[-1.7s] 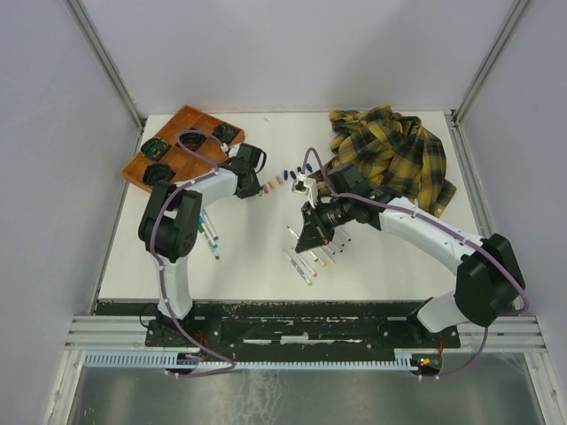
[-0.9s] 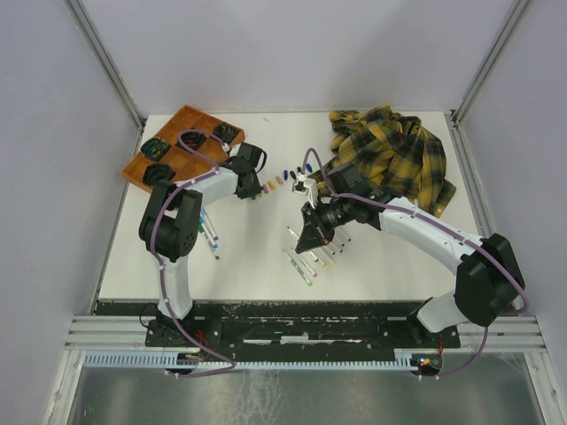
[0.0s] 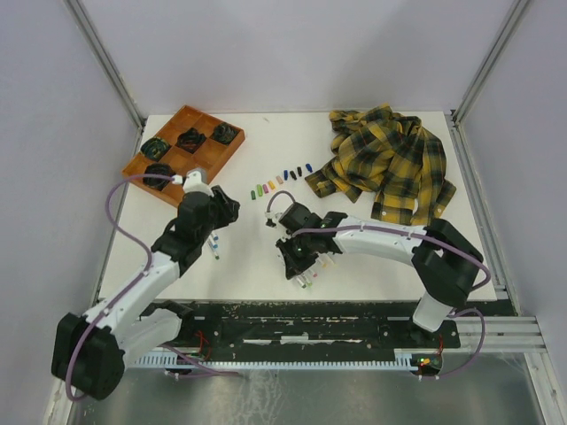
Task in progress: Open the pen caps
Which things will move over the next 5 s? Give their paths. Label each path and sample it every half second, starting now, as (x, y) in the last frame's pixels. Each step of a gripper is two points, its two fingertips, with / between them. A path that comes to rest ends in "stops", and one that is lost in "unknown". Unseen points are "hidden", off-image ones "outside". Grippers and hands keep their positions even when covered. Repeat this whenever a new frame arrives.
robot's left gripper: (226, 207)/(237, 203) (214, 221)/(226, 217) (213, 222)/(224, 218) (212, 224)/(224, 220) (212, 224)/(224, 220) (212, 224)/(223, 220) (212, 225)/(224, 221) (214, 225)/(225, 221) (219, 233)/(231, 229) (218, 228)/(229, 224) (205, 218)/(214, 214)
robot's right gripper: (290, 274)/(290, 274) (290, 273)/(290, 273) (293, 273)/(293, 273) (292, 274)/(293, 273) (291, 275)/(293, 273) (290, 275)/(293, 273) (288, 276)/(293, 272) (286, 276)/(291, 271) (283, 260)/(287, 254) (301, 250)/(303, 240) (303, 249)/(306, 239)

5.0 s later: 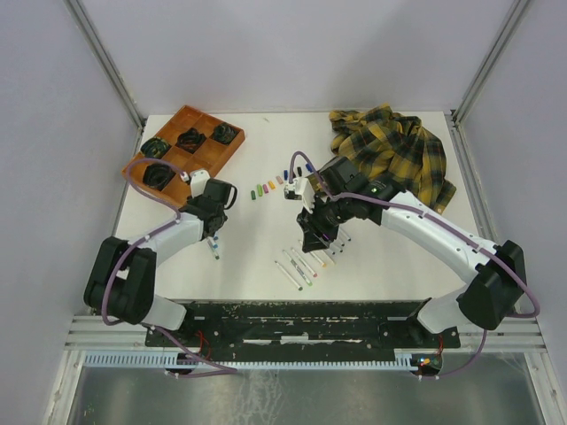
light blue pen cap: hidden hidden hidden hidden hidden hidden (279, 195) (284, 196) stops
white pen with blue end: (210, 225) (211, 225) (211, 224) (213, 224) (215, 223) (238, 221) (267, 218) (286, 218) (292, 220) stops
robot's left gripper: (204, 218)/(213, 215) (204, 222)/(211, 219) (208, 224)/(213, 222) (212, 222)/(214, 221) (215, 224)/(216, 224) (236, 211)/(238, 210) (271, 212)/(272, 212) (287, 216)/(288, 216) (293, 217)/(293, 218) (285, 215)/(294, 216) (274, 196)/(287, 197)
robot's right gripper: (303, 249)/(306, 239) (303, 250)/(305, 240) (303, 250)/(305, 240) (303, 249)/(306, 239) (302, 250)/(304, 241) (297, 246)/(299, 241) (289, 233)/(291, 227) (287, 239)/(289, 231) (287, 239)/(288, 236) stops

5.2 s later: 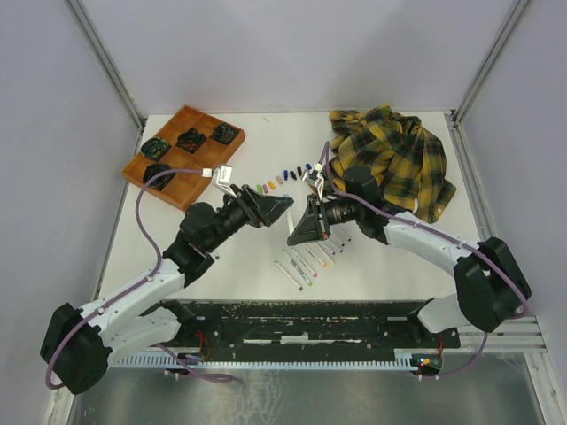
light blue pen cap: (287, 200) (288, 203) (289, 201) (288, 203) (280, 191) (259, 160) (241, 185) hidden (245, 199) stops
white pen with blue end: (291, 222) (291, 225) (292, 224) (292, 225) (289, 227) (283, 231) (287, 238) (289, 245) (289, 246) (288, 250) (285, 260)
robot's left gripper: (280, 198)/(292, 199) (291, 200)/(295, 201) (294, 200)/(294, 200) (292, 206)/(293, 206) (292, 202)/(292, 203) (250, 130)/(250, 130) (233, 169)/(234, 168) (234, 203)/(235, 202) (244, 197)/(245, 197) (242, 200)/(247, 198) (239, 194)/(245, 191)
robot's right gripper: (288, 241)/(288, 241) (289, 243)/(289, 243) (290, 244)/(290, 242) (290, 231)/(290, 229) (287, 234)/(287, 233) (277, 245)/(277, 245) (284, 247)/(284, 247) (287, 252)/(287, 252) (288, 252)/(288, 252) (288, 253)/(288, 253) (282, 268)/(282, 268)

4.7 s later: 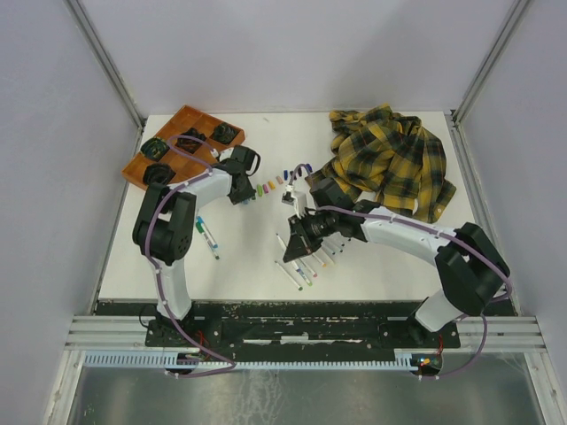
white pen with blue end: (287, 252) (282, 267) (279, 279) (278, 275) (274, 273) stops
robot's left gripper: (241, 200)/(247, 198) (228, 182)/(238, 176) (205, 217)/(220, 209) (203, 227)/(217, 219) (203, 230)/(217, 222) (204, 233)/(218, 225) (204, 233)/(218, 225) (205, 233)/(218, 225) (207, 233)/(221, 226) (214, 240)/(229, 232) (208, 233)/(220, 226)
robot's right gripper: (286, 258)/(286, 258) (280, 273)/(280, 273) (279, 284)/(279, 284) (282, 279)/(282, 279) (274, 276)/(274, 276) (275, 279)/(276, 278) (273, 279)/(277, 276) (272, 279)/(277, 275) (266, 266)/(271, 262) (283, 238)/(287, 230) (290, 238)/(293, 229)

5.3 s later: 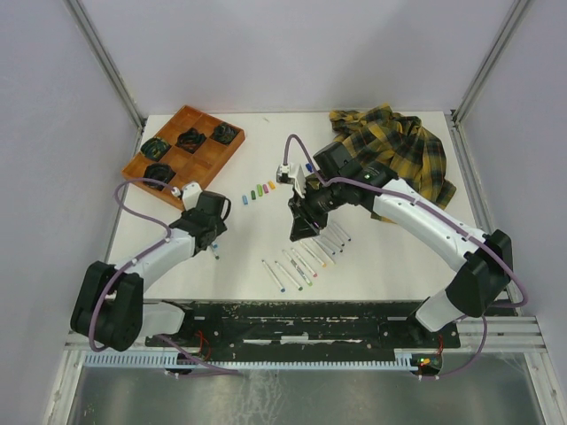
cyan pen cap: hidden hidden hidden hidden hidden (243, 190) (261, 188) (269, 188) stops
white pen with cyan end: (208, 234) (208, 234) (210, 233) (213, 230) (219, 225) (248, 212) (266, 212) (274, 212) stops
robot's left gripper: (205, 230)/(216, 224) (204, 233)/(212, 229) (207, 233)/(212, 230) (210, 232)/(213, 231) (218, 227)/(219, 226) (250, 211)/(251, 210) (266, 211)/(267, 211) (275, 210)/(275, 211) (278, 211)/(278, 211) (275, 210)/(279, 212) (270, 209)/(283, 213)
robot's right gripper: (291, 238)/(293, 229) (291, 237)/(293, 229) (292, 237)/(294, 228) (292, 237)/(294, 229) (291, 239)/(293, 232) (284, 235)/(287, 232) (281, 221)/(280, 217) (277, 226)/(276, 220) (274, 228)/(274, 225) stops

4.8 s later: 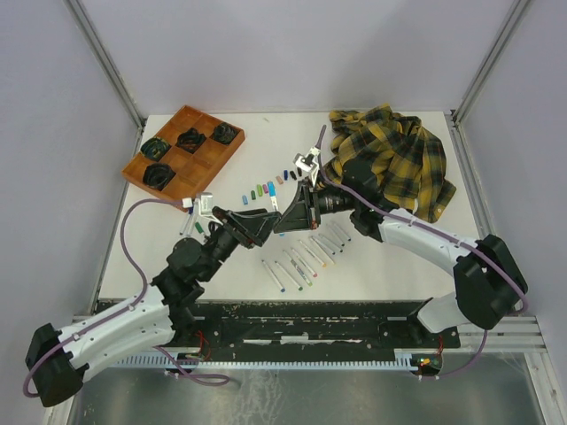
cyan pen cap: (271, 189) (269, 196) (270, 199) (272, 200) (271, 203) (268, 209) (269, 215) (270, 217) (256, 207) (240, 196) (230, 202)
white pen with cyan end: (276, 212) (277, 219) (278, 222) (280, 224) (279, 226) (278, 232) (281, 237) (282, 238) (280, 240) (278, 242) (277, 244)
robot's left gripper: (267, 209)/(279, 212) (275, 204)/(284, 208) (278, 205)/(281, 206) (281, 206)/(281, 206) (279, 209)/(279, 209) (274, 207)/(280, 211) (272, 201)/(276, 204) (278, 207)/(279, 208) (262, 178)/(262, 178) (233, 146)/(233, 146) (227, 209)/(227, 209)
robot's right gripper: (274, 229)/(274, 229) (277, 236)/(277, 236) (278, 239)/(278, 239) (276, 237)/(276, 234) (275, 235)/(273, 231) (274, 237)/(274, 237) (276, 241)/(276, 241) (277, 242)/(277, 242) (272, 235)/(272, 235) (271, 249)/(271, 249) (276, 251)/(276, 251)

